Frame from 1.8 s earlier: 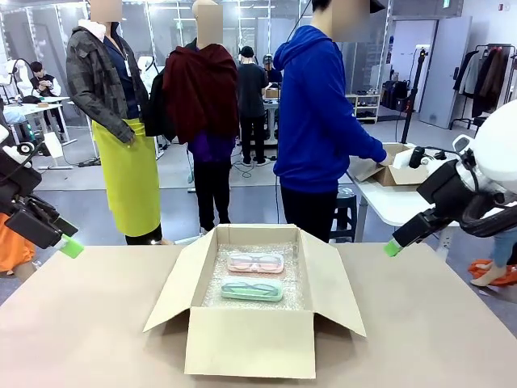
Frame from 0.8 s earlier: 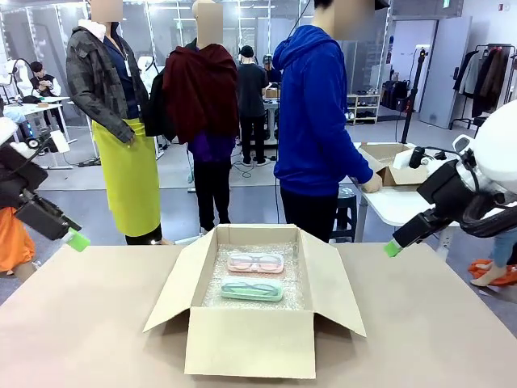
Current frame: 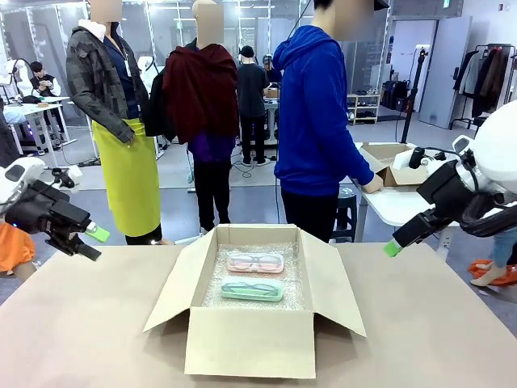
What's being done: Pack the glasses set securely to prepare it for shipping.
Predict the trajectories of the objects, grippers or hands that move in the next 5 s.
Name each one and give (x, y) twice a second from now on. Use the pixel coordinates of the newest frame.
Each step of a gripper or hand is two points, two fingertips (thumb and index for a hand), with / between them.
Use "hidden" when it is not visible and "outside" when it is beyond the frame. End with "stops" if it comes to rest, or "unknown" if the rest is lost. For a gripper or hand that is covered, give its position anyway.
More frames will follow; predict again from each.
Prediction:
robot's left gripper: (108, 242)/(100, 258) (118, 251)/(113, 272) (121, 252)/(117, 273) (134, 252)/(129, 271) (148, 270)/(142, 290) (165, 277)/(158, 298) (175, 282)/(168, 302) (168, 278)/(165, 294) (168, 280)/(167, 283) stops

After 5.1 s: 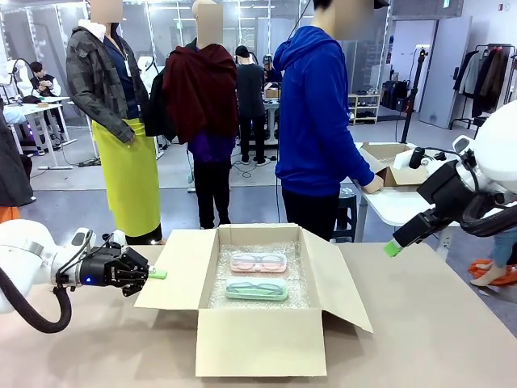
cardboard box with two glasses cases: (256, 298) (204, 299) (149, 293) (110, 291) (97, 290) stops
cardboard box with only bubble wrap: (393, 165) (393, 165) (393, 165) (393, 165) (392, 165) (392, 149) (381, 139) (377, 142) (382, 152) (388, 162) (326, 192)
hand on the left: (382, 179)/(382, 188) (382, 179)/(382, 188) (384, 166)/(386, 176) (389, 167)/(393, 177) (386, 165)/(387, 174) (376, 153)/(375, 163) (355, 144)/(353, 155) (336, 141)/(336, 153) (323, 139)/(325, 153) (309, 137)/(314, 154) (278, 155)/(270, 159)
hand on the right: outside outside outside outside outside outside (371, 109)/(377, 109) (377, 115)/(384, 115) (388, 126)/(395, 126) (398, 137)/(406, 137) (344, 162)/(350, 161)
robot's left gripper: (167, 279)/(167, 280) (126, 272)/(126, 273) (70, 269)/(70, 270) (17, 267)/(18, 268) (2, 268)/(2, 269) (2, 269)/(2, 270) outside/(1, 279) outside outside (21, 230)/(32, 212) (55, 267)/(67, 241)

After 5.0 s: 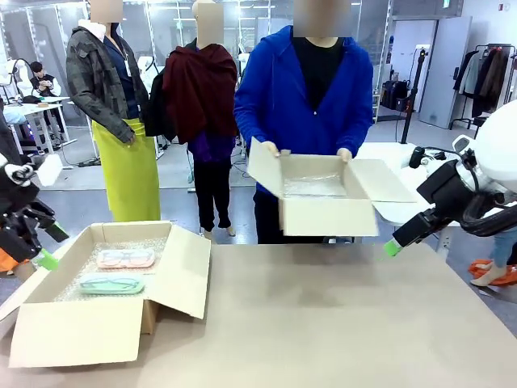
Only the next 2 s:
cardboard box with only bubble wrap: (326, 192) (269, 239) (266, 272) (264, 280) (263, 281)
hand on the left: (278, 155)/(270, 159) (229, 188)/(221, 188) (219, 219)/(209, 219) (217, 227)/(208, 229) (217, 229)/(209, 234)
hand on the right: (344, 162)/(350, 161) (307, 190)/(313, 189) (302, 218)/(310, 217) (312, 223)/(315, 225) (326, 222)/(323, 228)
robot's left gripper: (55, 267)/(67, 241) (63, 274)/(73, 250) (63, 271)/(73, 246) stops

